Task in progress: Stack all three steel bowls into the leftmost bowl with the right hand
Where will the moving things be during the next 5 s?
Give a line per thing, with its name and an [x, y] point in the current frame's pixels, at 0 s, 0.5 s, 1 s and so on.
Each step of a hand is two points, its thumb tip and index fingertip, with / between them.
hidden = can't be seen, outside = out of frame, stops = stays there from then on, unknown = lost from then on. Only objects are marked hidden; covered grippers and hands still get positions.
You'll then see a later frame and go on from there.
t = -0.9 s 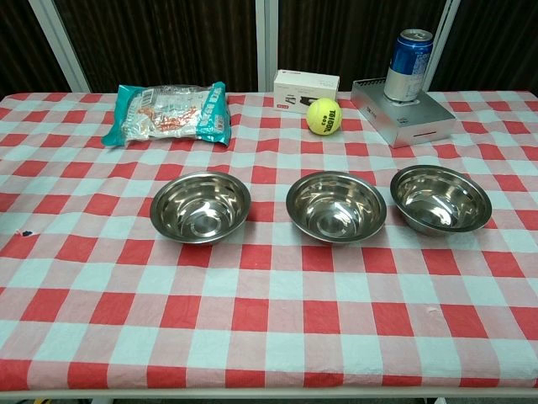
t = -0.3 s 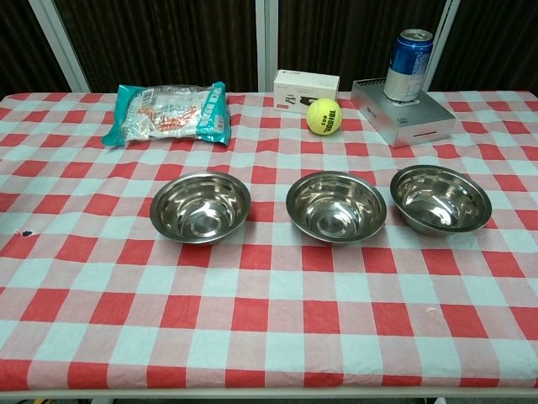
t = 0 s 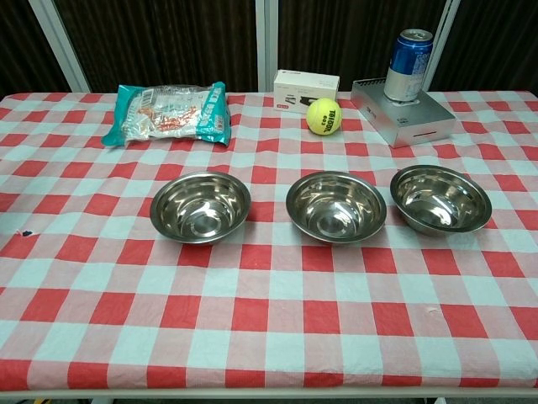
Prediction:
steel bowl: [440, 200] [440, 200] [440, 200] [440, 200] [434, 194] [435, 182] [421, 143] [328, 110] [237, 142] [211, 181] [196, 205]
right robot hand: outside [519, 223]/[476, 166] [487, 238]/[451, 192] [465, 240]/[435, 204] [447, 228]/[438, 212] [446, 213]/[445, 205] [430, 177]/[428, 167] [344, 147]/[340, 135] [262, 177]/[251, 163] [249, 206]/[205, 172] [261, 215]/[186, 155]

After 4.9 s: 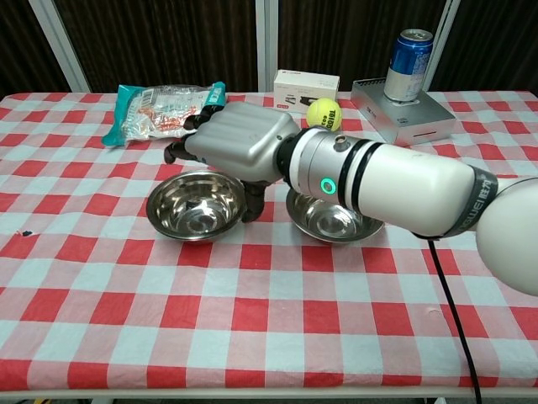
steel bowl: [336, 208] [336, 208] [336, 208] [336, 208] [336, 208] [334, 206] [325, 199] [332, 186] [300, 156] [205, 175] [194, 193]
right robot hand: [245, 220]/[169, 162] [325, 194]/[254, 129] [393, 231]/[327, 167] [389, 247]/[332, 192] [379, 253]/[332, 209] [359, 243]/[330, 215] [344, 226]/[336, 216] [342, 216]/[336, 205] [314, 188]/[306, 176] [231, 208]/[220, 196] [230, 210]/[198, 192]

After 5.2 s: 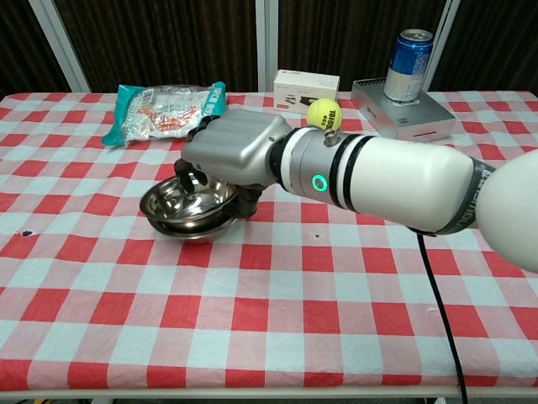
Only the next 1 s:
right robot hand: [230, 211]/[189, 191] [323, 135]/[247, 62] outside

